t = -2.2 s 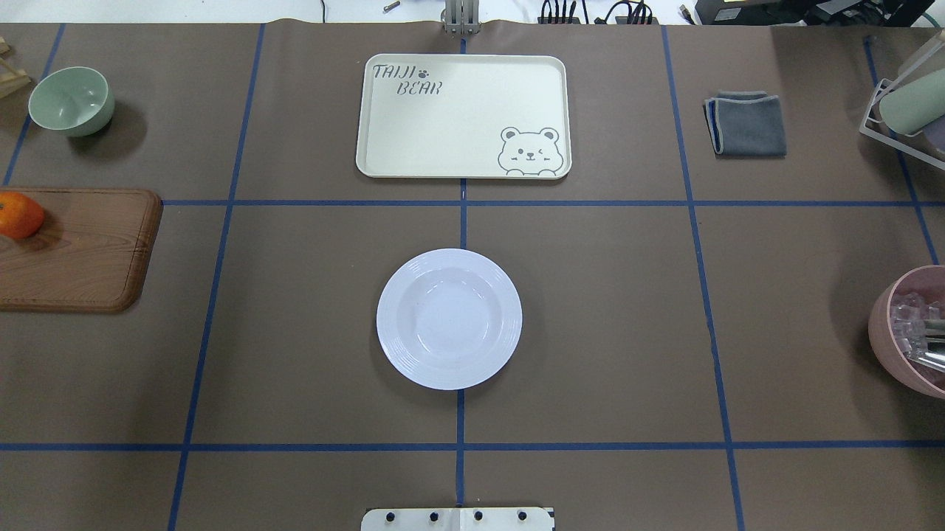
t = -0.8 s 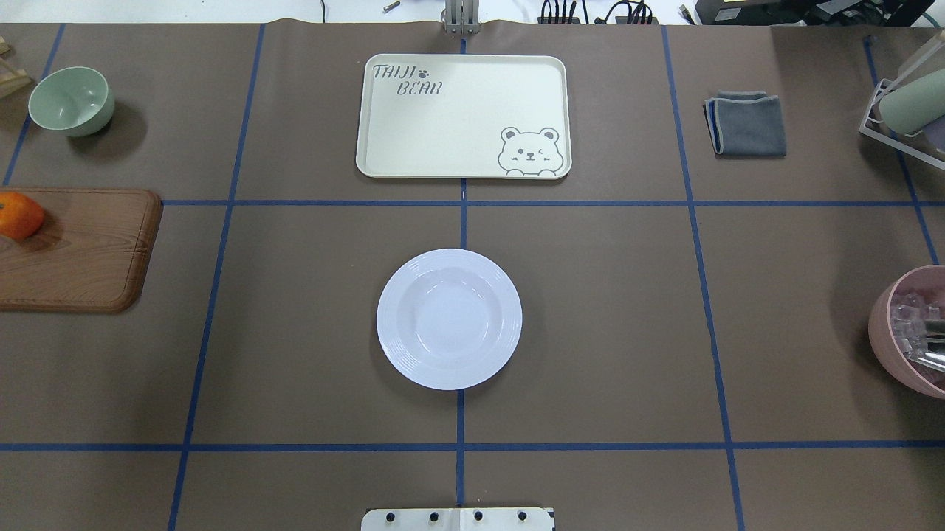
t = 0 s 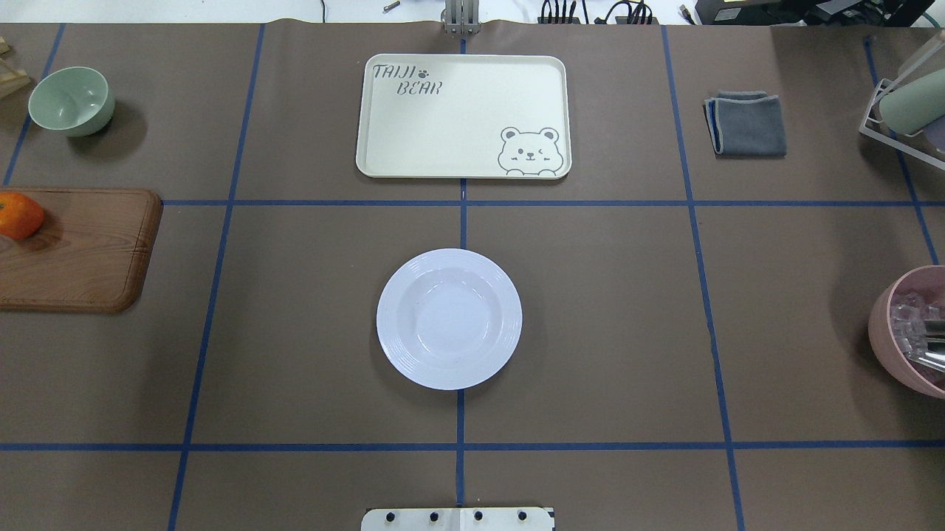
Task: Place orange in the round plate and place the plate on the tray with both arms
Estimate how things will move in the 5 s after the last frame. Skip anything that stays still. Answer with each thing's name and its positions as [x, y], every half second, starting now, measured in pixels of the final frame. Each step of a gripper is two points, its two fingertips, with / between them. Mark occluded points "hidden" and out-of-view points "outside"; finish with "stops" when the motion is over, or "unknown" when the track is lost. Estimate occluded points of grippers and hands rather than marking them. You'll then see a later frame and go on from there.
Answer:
orange: [18, 215] [18, 215] [18, 215] [18, 215] [18, 215] [18, 215] [23, 208] [68, 181] [167, 182] [295, 237] [415, 291]
robot's left gripper: outside outside outside outside/[35, 223] [12, 202]/[58, 220] [25, 210]/[66, 227] [40, 208]/[72, 223] [61, 168]/[97, 177] [175, 170]/[217, 172] [328, 217]/[373, 213] [399, 285]/[443, 280]
robot's right gripper: outside [938, 155]/outside [830, 191]/[891, 197] [812, 203]/[872, 208] [812, 203]/[872, 208] [812, 203]/[873, 208] [813, 203]/[874, 208] [805, 203]/[866, 207] [763, 201]/[817, 202] [722, 203]/[768, 223] [676, 220]/[714, 248]

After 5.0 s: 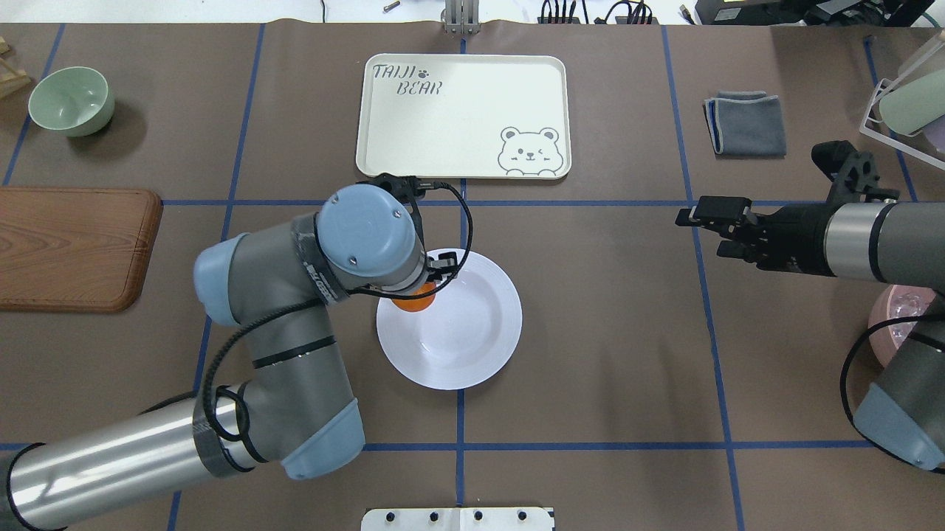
orange: [413, 289] [438, 311] [444, 310] [444, 310] [444, 310] [444, 310] [444, 310] [444, 310] [444, 310] [444, 310] [436, 304]
robot's left gripper: [396, 281]/[441, 276] [424, 308]/[467, 303] [423, 303]/[479, 298] [363, 246]/[422, 249] [167, 155]/[224, 173] outside outside outside stops
robot's right gripper: [679, 218]/[718, 246] [643, 241]/[680, 269] [631, 251]/[667, 277] [610, 262]/[645, 291] [584, 288]/[613, 322] [556, 322]/[585, 356] [524, 360]/[552, 392] [478, 365]/[509, 397] [485, 344]/[516, 375] [478, 340]/[501, 363] [477, 339]/[491, 354]

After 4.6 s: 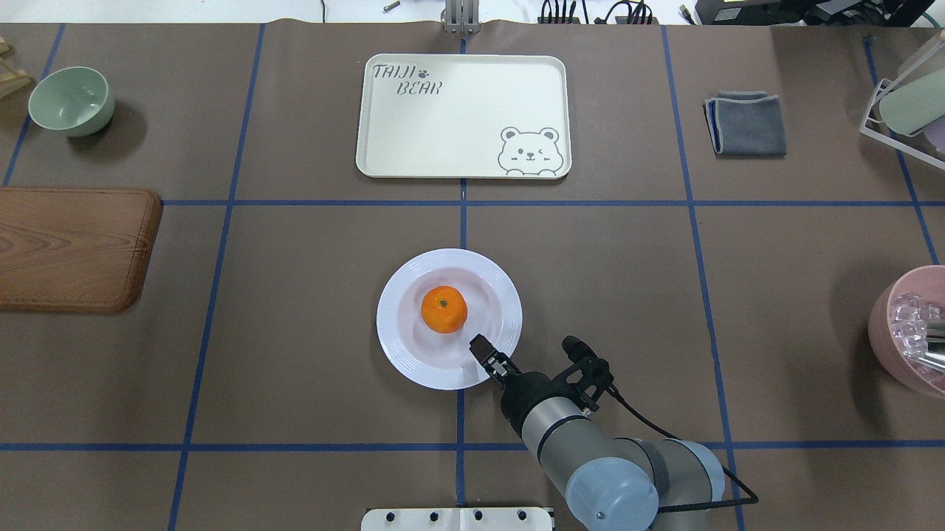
orange: [444, 310] [435, 303] [426, 294] [409, 248] [396, 173] [429, 112] [450, 85] stops
white round plate: [449, 319] [442, 311] [435, 302] [425, 262] [411, 191] [438, 128] [454, 98] [452, 99] [450, 100] stops
robot's right gripper: [477, 340]/[500, 363] [478, 340]/[489, 352] [473, 327]/[477, 331] [463, 285]/[464, 287] [455, 216]/[455, 219] [472, 147]/[472, 149] [473, 124]/[473, 126] [463, 128]/[464, 131] [450, 125]/[458, 148] [470, 152]/[508, 187] [583, 148]/[637, 164]

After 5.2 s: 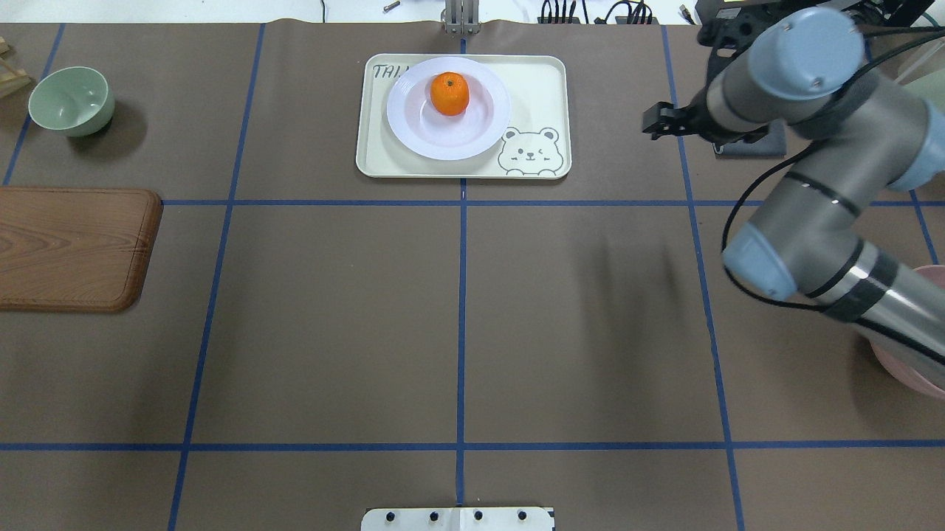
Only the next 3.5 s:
robot's right gripper: [657, 135]/[715, 140] [878, 132]/[943, 116] outside outside outside outside outside outside

